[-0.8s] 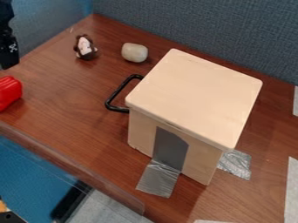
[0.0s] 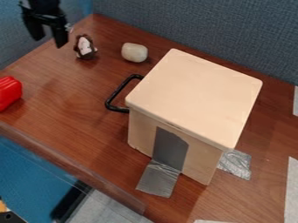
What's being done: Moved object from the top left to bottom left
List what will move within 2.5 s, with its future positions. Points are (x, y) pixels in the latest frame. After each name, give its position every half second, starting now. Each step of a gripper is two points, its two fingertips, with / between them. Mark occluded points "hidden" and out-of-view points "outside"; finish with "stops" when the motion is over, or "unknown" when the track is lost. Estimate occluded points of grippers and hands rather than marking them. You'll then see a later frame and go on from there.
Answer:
brown and white toy figure: (86, 47) (86, 47) (86, 47) (77, 51) (53, 52) (46, 98)
black robot gripper: (39, 39)/(62, 46) (54, 45)/(74, 50) (69, 51)/(86, 55) (68, 57)/(82, 61) (45, 59)/(58, 63) (39, 104)/(52, 109)

